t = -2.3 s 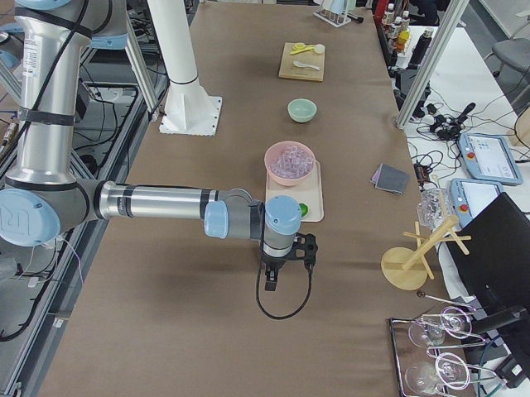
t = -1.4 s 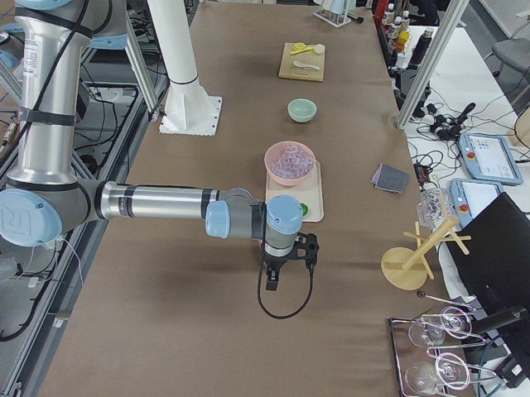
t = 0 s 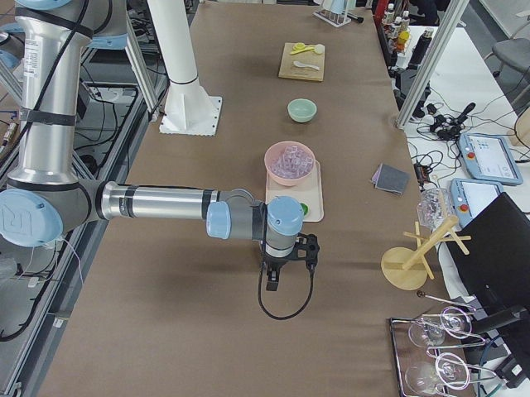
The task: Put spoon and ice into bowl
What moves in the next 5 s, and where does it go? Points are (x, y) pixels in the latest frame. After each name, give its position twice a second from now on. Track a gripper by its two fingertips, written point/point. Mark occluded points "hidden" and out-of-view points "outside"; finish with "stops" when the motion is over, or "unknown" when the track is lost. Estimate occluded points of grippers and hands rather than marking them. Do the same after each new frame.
robot's left gripper: outside outside outside outside (313, 15)/(310, 21) (311, 44)/(309, 53) (306, 60)/(303, 69) (304, 64)/(302, 71) stops
robot's right gripper: (273, 256)/(271, 284) (274, 255)/(272, 284) (276, 252)/(274, 280) (287, 231)/(289, 259) (295, 222)/(298, 250) (295, 219)/(298, 247) (298, 214)/(301, 242) (302, 206)/(304, 233) (305, 195)/(306, 221) (309, 187)/(310, 212) (310, 182)/(312, 207)

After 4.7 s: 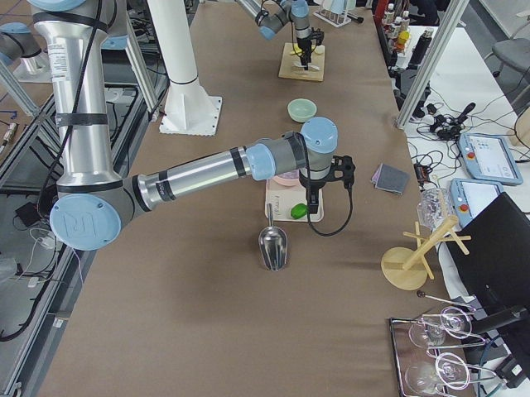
white spoon: (306, 65) (306, 65) (313, 57) (321, 47) (324, 46) stops
robot's left gripper: (306, 64)/(303, 71) (306, 67)/(304, 71) (308, 63)/(308, 64) (320, 49)/(319, 51) (324, 49)/(323, 50) stops
robot's right gripper: (310, 184)/(311, 210) (311, 181)/(312, 206) (311, 177)/(313, 202) (314, 151)/(313, 174) (305, 139)/(305, 159) (299, 141)/(301, 159) (303, 148)/(308, 165) (305, 151)/(311, 167) (306, 153)/(310, 167) (306, 156)/(310, 167) (307, 158)/(309, 163)

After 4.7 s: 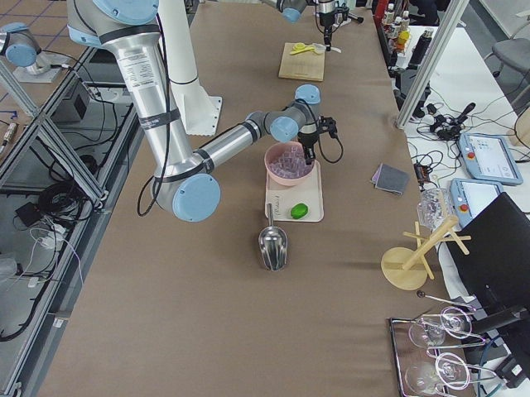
white spoon: (326, 47) (327, 49) (327, 53) (323, 76) (318, 98) (312, 108) stops
clear ice cube: (308, 163) (309, 154) (310, 144) (310, 132) (311, 121) (311, 111) (306, 107) (299, 105) hidden hidden hidden
robot's left gripper: (326, 50)/(325, 52) (326, 50)/(325, 52) (326, 56)/(326, 58) (321, 81)/(321, 82) (317, 101)/(317, 102) (318, 87)/(318, 92) (336, 41)/(333, 46) (338, 35)/(334, 40) (335, 36)/(332, 41) (335, 34)/(331, 40) (328, 31)/(323, 38)
robot's right gripper: (307, 158)/(309, 165) (308, 156)/(309, 161) (307, 139)/(309, 144) (307, 125)/(308, 130) (309, 117)/(310, 122) (309, 106)/(309, 111) (314, 104)/(314, 109) (301, 99)/(301, 104) (296, 96)/(296, 102) (301, 93)/(299, 109) (293, 126)/(298, 141)

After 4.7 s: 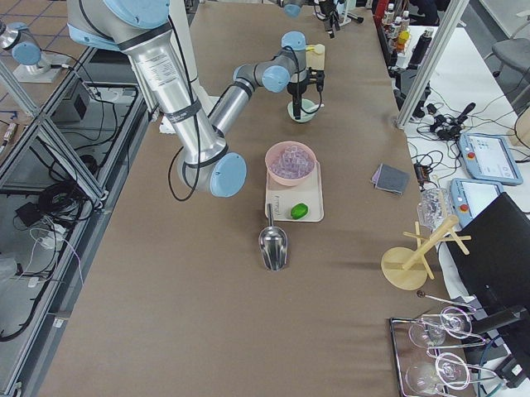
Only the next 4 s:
robot's left gripper: (334, 32)/(329, 39) (324, 29)/(320, 37) (317, 13)/(314, 21) (309, 2)/(308, 8) outside/(302, 2) outside/(295, 2) stops
robot's right gripper: (299, 103)/(298, 119) (293, 143)/(301, 160) (298, 213)/(307, 237) (294, 247)/(299, 276) (290, 256)/(292, 285) (287, 261)/(289, 290) (286, 262)/(288, 291) (287, 260)/(288, 289) (289, 258)/(290, 287)

